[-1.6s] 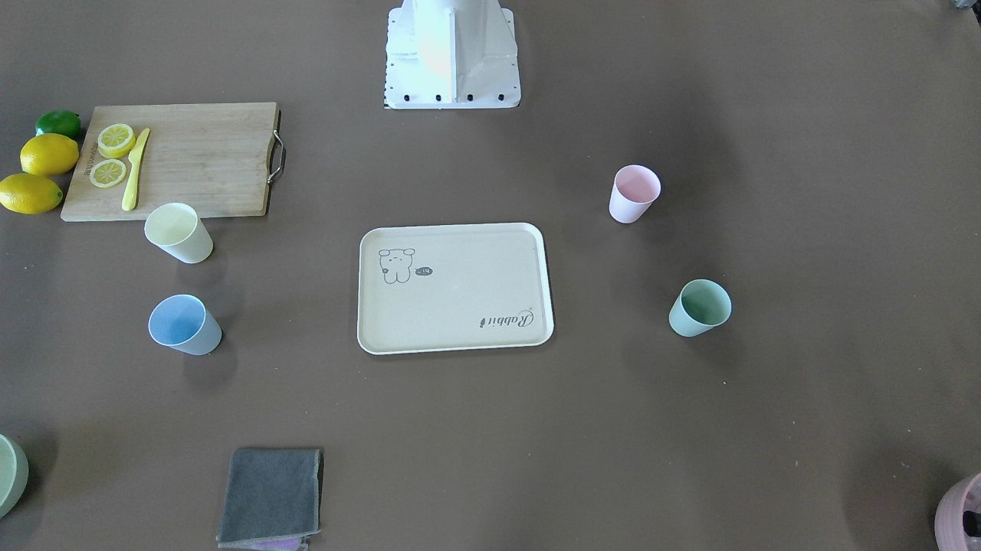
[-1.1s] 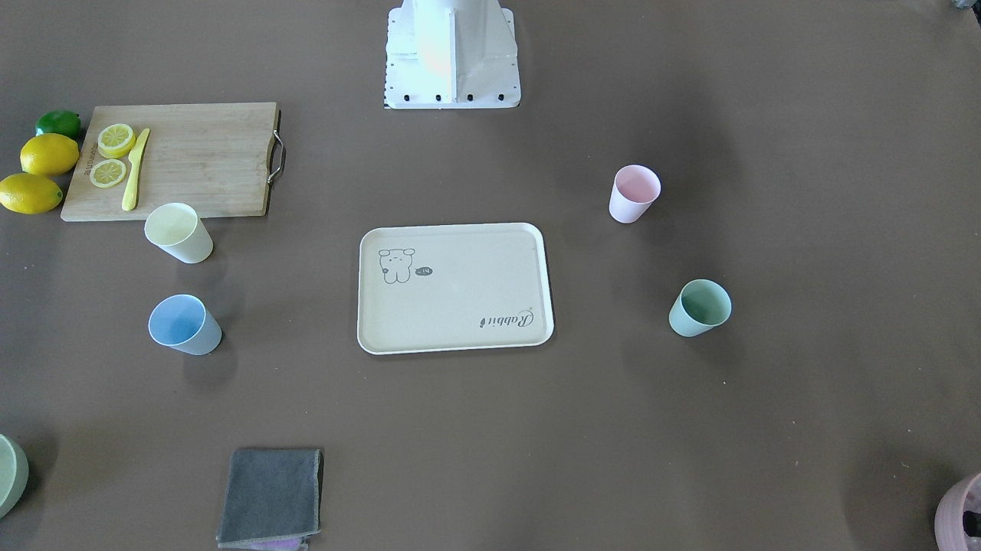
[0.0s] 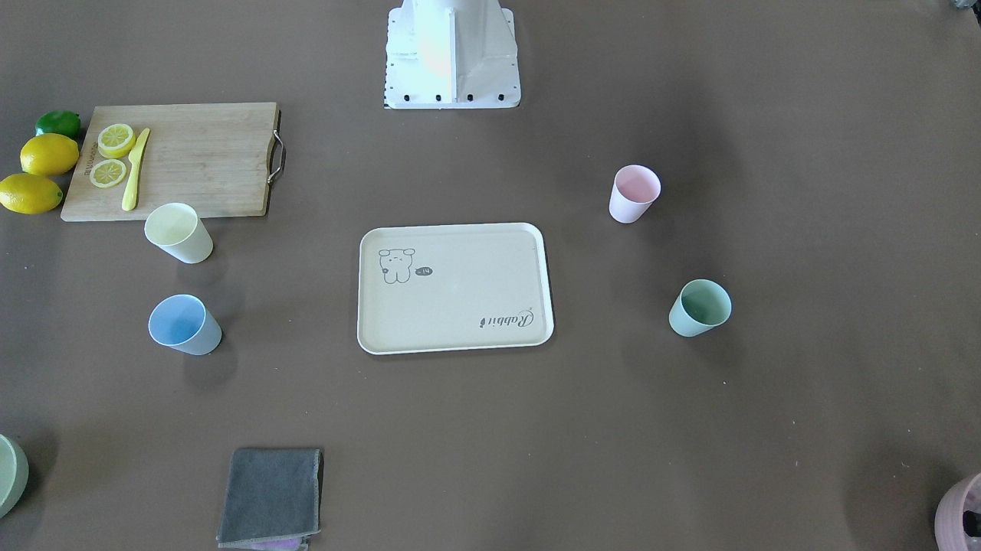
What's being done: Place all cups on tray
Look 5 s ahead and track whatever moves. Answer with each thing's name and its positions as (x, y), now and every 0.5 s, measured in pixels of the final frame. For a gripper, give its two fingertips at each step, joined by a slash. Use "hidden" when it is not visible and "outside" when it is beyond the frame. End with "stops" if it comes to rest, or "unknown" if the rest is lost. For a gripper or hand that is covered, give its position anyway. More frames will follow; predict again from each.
robot's right gripper: outside outside outside outside outside outside (141, 248)/(83, 255) (164, 233)/(108, 239) (163, 223)/(108, 229) (167, 224)/(130, 229) (166, 229)/(165, 230)

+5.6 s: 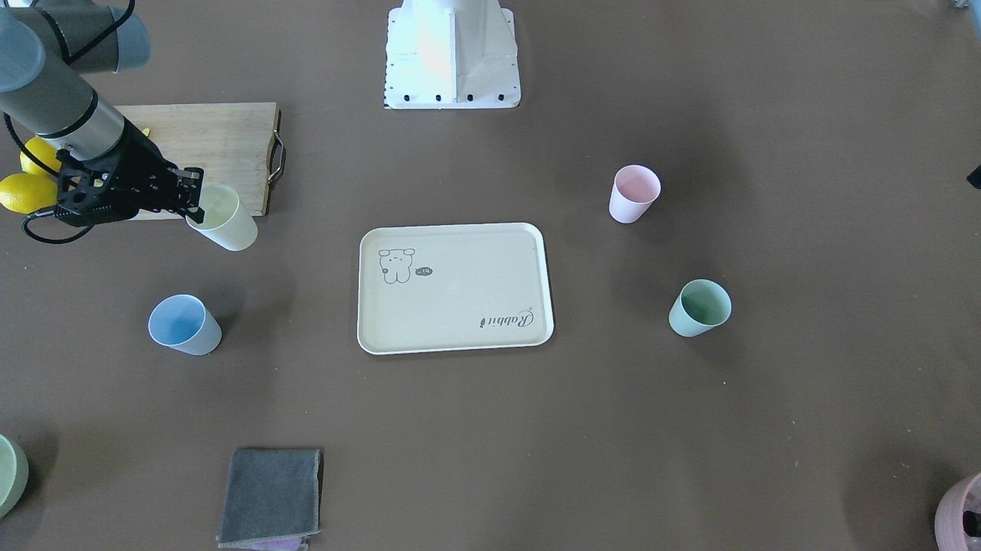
cream cup: (224, 217) (277, 213) (329, 209) (372, 211) (388, 227) (393, 236) (396, 245) (400, 253) stops
robot's left gripper: outside/(976, 183) (906, 181)/(858, 179) (839, 179)/(795, 178) (775, 172)/(731, 173) (754, 169)/(710, 169) (737, 168)/(692, 167) (726, 165)/(682, 164) (703, 168)/(659, 166) (696, 175)/(652, 174) (682, 187)/(643, 187) (669, 198)/(641, 198)
robot's right gripper: (203, 218)/(201, 218) (283, 198)/(281, 198) (338, 200)/(336, 201) (353, 216)/(351, 216) (367, 226)/(365, 226) (373, 237)/(371, 237) (374, 240)/(372, 240) (379, 253)/(377, 253) (388, 251)/(378, 251) (407, 243)/(355, 244) (386, 240)/(328, 238)

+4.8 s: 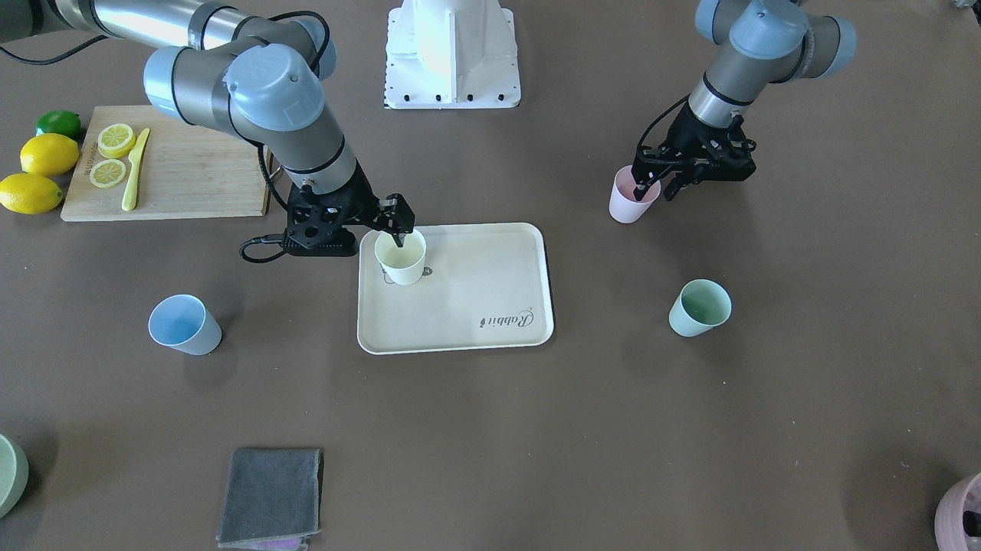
pink cup: (633, 194) (614, 194) (596, 194) (570, 206) (539, 228) (524, 235) (519, 235) (514, 234) (510, 235) stops
robot's left gripper: (670, 197)/(640, 197) (658, 199)/(654, 199) (637, 193)/(636, 193) (595, 206)/(594, 206) (563, 227)/(561, 228) (547, 232)/(545, 233) (542, 232)/(541, 232) (537, 230)/(535, 231) (530, 234)/(529, 234) (534, 235)/(524, 237) (548, 220)/(502, 227)
robot's right gripper: (398, 241)/(342, 241) (371, 243)/(312, 240) (309, 261)/(244, 262) (250, 295)/(182, 298) (193, 325)/(126, 332) (167, 329)/(100, 337) (170, 323)/(105, 330) (180, 324)/(117, 332) (183, 325)/(120, 333) (184, 325)/(121, 333) (172, 330)/(147, 334)

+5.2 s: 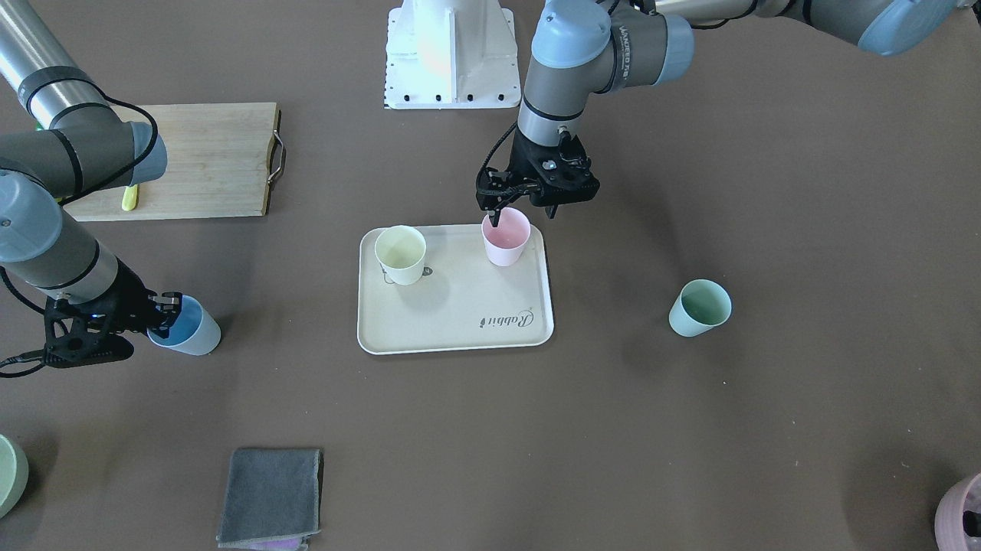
blue cup: (184, 324) (224, 315) (264, 305) (304, 295) (382, 300) (394, 300) (399, 300) stops
green cup: (699, 308) (699, 308) (699, 308) (699, 308) (699, 308) (699, 308) (699, 308) (699, 308) (699, 307) (694, 303) (669, 307)
robot's left gripper: (550, 216)/(499, 223) (582, 220)/(526, 224) (696, 255)/(634, 256) (787, 294)/(720, 294) (803, 333)/(741, 331) (805, 333)/(744, 330) (796, 316)/(737, 313) (765, 302)/(711, 300) (745, 302)/(706, 300) (719, 303)/(718, 303) (697, 308)/(695, 308)
robot's right gripper: (169, 331)/(156, 333) (171, 325)/(167, 325) (228, 308)/(226, 309) (322, 297)/(319, 297) (366, 302)/(364, 302) (382, 303)/(379, 303) (395, 305)/(374, 306) (418, 300)/(360, 303) (408, 291)/(347, 293) (369, 290)/(306, 291) (271, 295)/(206, 298)

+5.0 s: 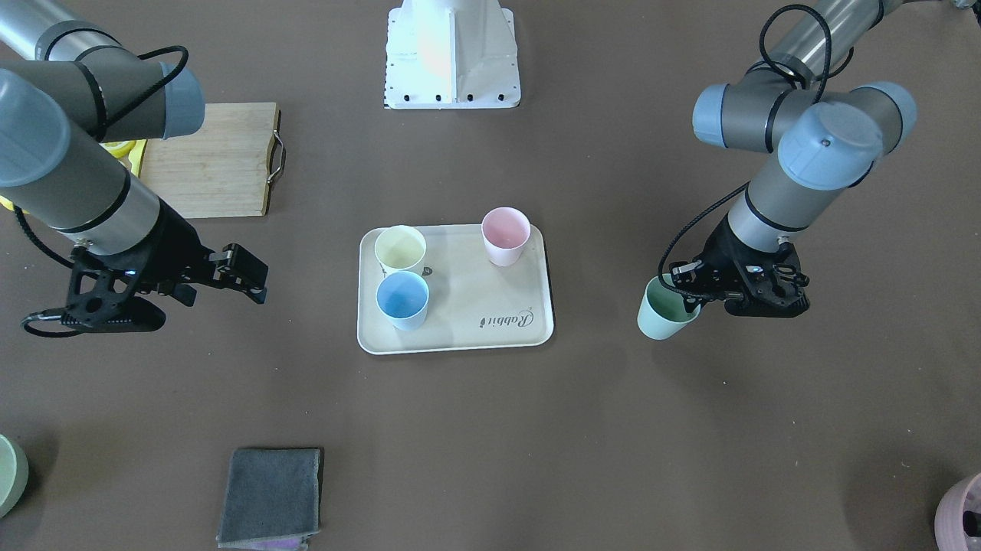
green cup: (667, 308) (603, 293) (549, 289) (513, 292) stops
robot's left gripper: (694, 307)/(692, 307) (636, 293)/(635, 293) (566, 276)/(564, 277) (536, 287)/(534, 287) (535, 292)/(532, 292) (564, 277)/(517, 281) (656, 255)/(593, 255) (867, 268)/(799, 271) outside/(933, 251) outside outside
robot's right gripper: (262, 297)/(197, 300) (156, 310)/(88, 315) (83, 311)/(11, 317) (32, 299)/outside (13, 288)/outside outside outside outside outside stops

